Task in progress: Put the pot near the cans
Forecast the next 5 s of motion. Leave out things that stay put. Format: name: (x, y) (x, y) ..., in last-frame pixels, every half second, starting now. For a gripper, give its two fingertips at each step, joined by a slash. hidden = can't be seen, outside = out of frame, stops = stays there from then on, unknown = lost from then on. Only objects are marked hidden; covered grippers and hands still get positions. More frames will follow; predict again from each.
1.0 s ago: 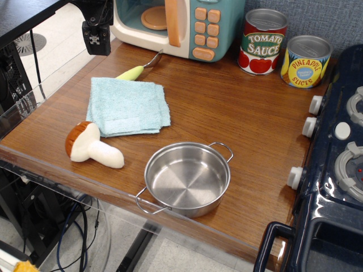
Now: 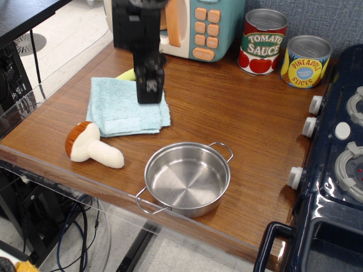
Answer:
small steel pot: (187, 179) (187, 179) (187, 179) (189, 175) (192, 169) (195, 107) (210, 74) (227, 87) (244, 101) (243, 103) (242, 105)
black robot gripper: (150, 103)/(142, 84) (172, 143)/(163, 120) (184, 175)/(174, 150) (185, 160)/(180, 147) (185, 144)/(183, 140) (181, 86)/(179, 81) (192, 56)/(189, 51) (208, 71)/(204, 66) (224, 86)/(220, 82) (225, 88)/(214, 79) (228, 90)/(206, 75)

